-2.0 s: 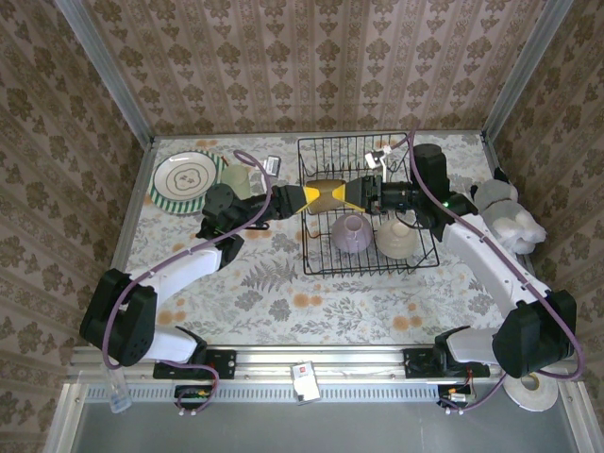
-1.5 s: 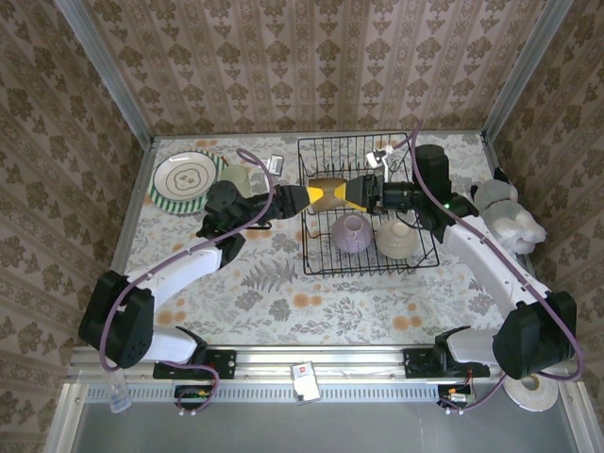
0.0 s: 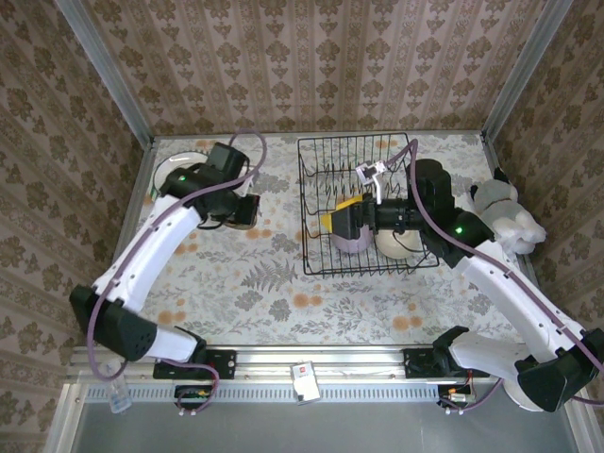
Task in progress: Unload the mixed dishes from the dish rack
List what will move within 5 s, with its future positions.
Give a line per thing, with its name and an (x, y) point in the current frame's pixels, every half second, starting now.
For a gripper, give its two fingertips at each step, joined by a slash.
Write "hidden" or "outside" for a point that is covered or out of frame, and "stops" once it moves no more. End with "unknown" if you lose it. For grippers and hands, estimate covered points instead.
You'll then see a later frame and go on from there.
robot's left gripper: (250, 215)/(250, 215) (257, 218)/(257, 218) (256, 212)/(257, 212) (250, 212)/(250, 212) (249, 209)/(250, 209) (245, 207)/(255, 209) (234, 191)/(254, 194) (249, 194)/(281, 199) (284, 218)/(313, 226) (291, 228)/(307, 231) (301, 231)/(301, 231)
robot's right gripper: (323, 219)/(337, 210) (325, 225)/(341, 214) (333, 233)/(350, 221) (333, 232)/(352, 221) (332, 231)/(352, 221) (332, 232)/(352, 222) (332, 230)/(353, 221) (333, 225)/(357, 218) (342, 230)/(375, 226) (339, 230)/(372, 223) (337, 229)/(368, 220)

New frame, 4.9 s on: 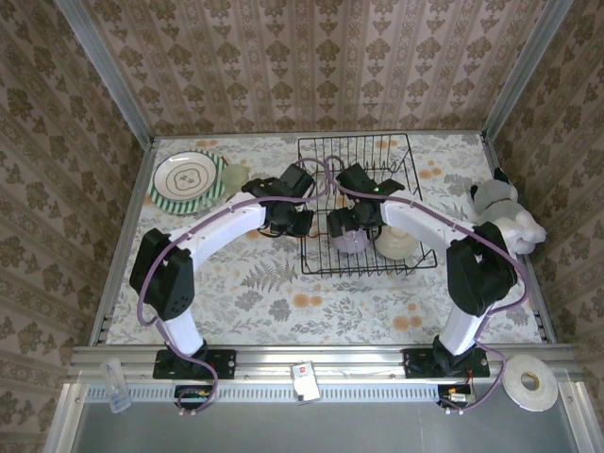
cream bowl: (395, 240) (392, 243) (386, 251) stops
black wire dish rack: (362, 206) (359, 207) (352, 213) stops
robot's left gripper: (301, 231)/(302, 231) (297, 231)/(297, 231) (286, 238)/(287, 238) (269, 228)/(295, 233) (301, 214)/(332, 222) (320, 226)/(350, 229) (316, 231)/(345, 228) (318, 232)/(346, 226) (317, 233)/(344, 224) (324, 233)/(347, 224) (330, 232)/(350, 222)
robot's right gripper: (337, 228)/(369, 220) (340, 225)/(367, 218) (341, 221)/(368, 215) (342, 205)/(374, 201) (355, 215)/(380, 216) (353, 221)/(376, 223) (352, 221)/(368, 223) (355, 219)/(365, 222) (358, 218)/(365, 221) (361, 217)/(366, 219) (362, 216)/(367, 218)

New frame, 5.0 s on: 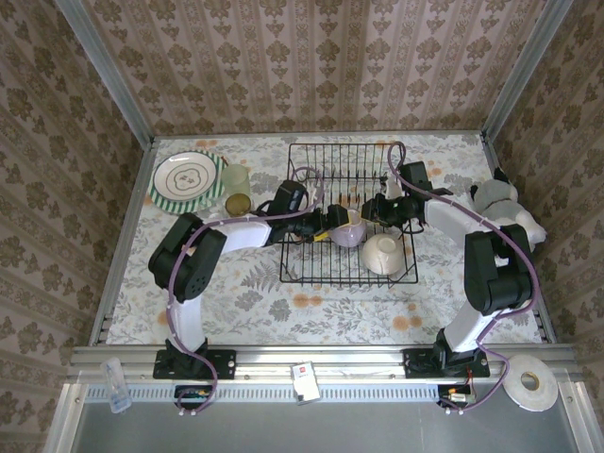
lilac bowl: (347, 228) (350, 226) (354, 224) (358, 222) (353, 213) (347, 205) (329, 194) (317, 203) (319, 217) (323, 222) (323, 223)
robot's left gripper: (331, 232)/(350, 222) (338, 228)/(347, 220) (356, 219)/(359, 215) (363, 214)/(364, 213) (364, 213)/(365, 212) (359, 202)/(360, 202) (339, 199)/(341, 200) (323, 225)/(324, 227) (318, 241)/(317, 243) stops
robot's right gripper: (362, 216)/(367, 218) (365, 215)/(369, 217) (373, 214)/(378, 216) (376, 217)/(381, 220) (378, 212)/(386, 215) (379, 203)/(392, 208) (375, 198)/(397, 206) (365, 196)/(393, 202) (341, 210)/(372, 205) (334, 221)/(358, 213) (337, 222)/(352, 216)

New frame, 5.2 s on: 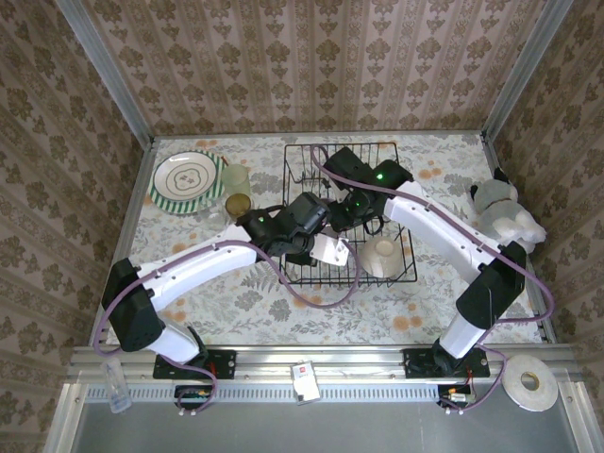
lilac bowl: (324, 223) (327, 222) (329, 220) (335, 221) (344, 218) (360, 208) (401, 184) (428, 171) (433, 179) (431, 184) (429, 185)
robot's left gripper: (321, 243)/(320, 246) (324, 242)/(323, 244) (329, 227)/(324, 248) (331, 215)/(324, 252) (330, 207)/(327, 246) (309, 192)/(320, 236) (250, 172)/(281, 200) (223, 194)/(249, 195) (232, 201)/(253, 204) stops
robot's right gripper: (339, 222)/(349, 217) (342, 217)/(345, 216) (345, 219)/(348, 218) (351, 219)/(354, 218) (362, 216)/(365, 215) (376, 209)/(379, 208) (408, 191)/(411, 191) (457, 176)/(459, 177) (447, 194)/(448, 195) (443, 197)/(444, 199) (441, 198)/(442, 199)

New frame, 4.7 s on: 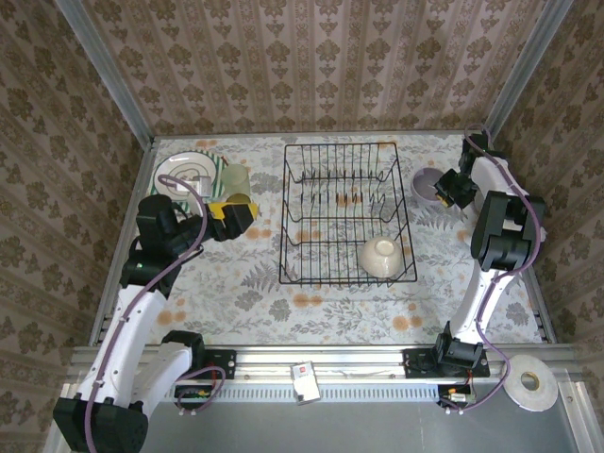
cream bowl: (381, 257) (381, 257) (381, 257) (381, 257) (381, 257) (381, 257) (381, 257) (365, 252) (351, 247) (346, 246) (340, 245)
robot's left gripper: (234, 205)/(254, 207) (234, 204)/(254, 206) (234, 204)/(254, 206) (234, 206)/(254, 207) (288, 203)/(312, 213) (346, 226)/(374, 238) (353, 240)/(380, 251) (341, 237)/(365, 242) (310, 235)/(335, 237) (307, 235)/(335, 236) (310, 232)/(338, 232)
robot's right gripper: (442, 199)/(443, 201) (440, 199)/(441, 200) (438, 197)/(442, 201) (440, 181)/(449, 192) (414, 180)/(436, 196) (404, 229)/(423, 239) (404, 241)/(414, 245) (405, 243)/(408, 244) (404, 243)/(406, 244) (398, 220)/(415, 225) (364, 223)/(387, 227)

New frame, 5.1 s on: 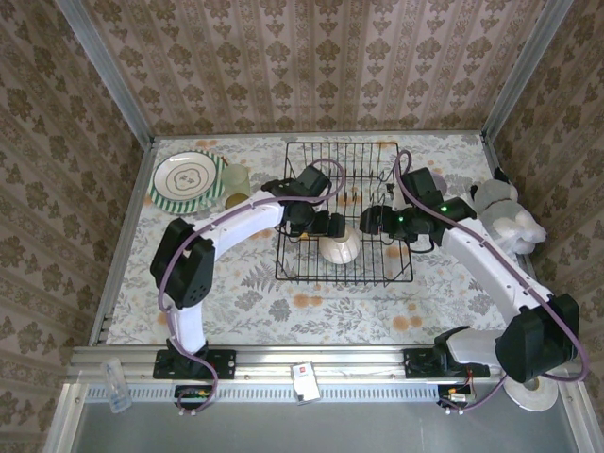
robot's left gripper: (311, 233)/(338, 234) (310, 239)/(335, 238) (305, 240)/(326, 235) (310, 239)/(326, 235) (311, 237)/(321, 234) (305, 240)/(324, 235) (310, 244)/(333, 240) (309, 245)/(333, 239) (318, 242)/(333, 238) (319, 239)/(330, 236) (319, 239)/(328, 235)
robot's right gripper: (364, 225)/(387, 230) (354, 225)/(381, 231) (343, 227)/(369, 235) (337, 228)/(362, 238) (340, 227)/(363, 238) (339, 229)/(363, 241) (339, 231)/(362, 242) (337, 230)/(359, 243) (337, 228)/(358, 242) (339, 228)/(360, 242) (341, 231)/(361, 246)

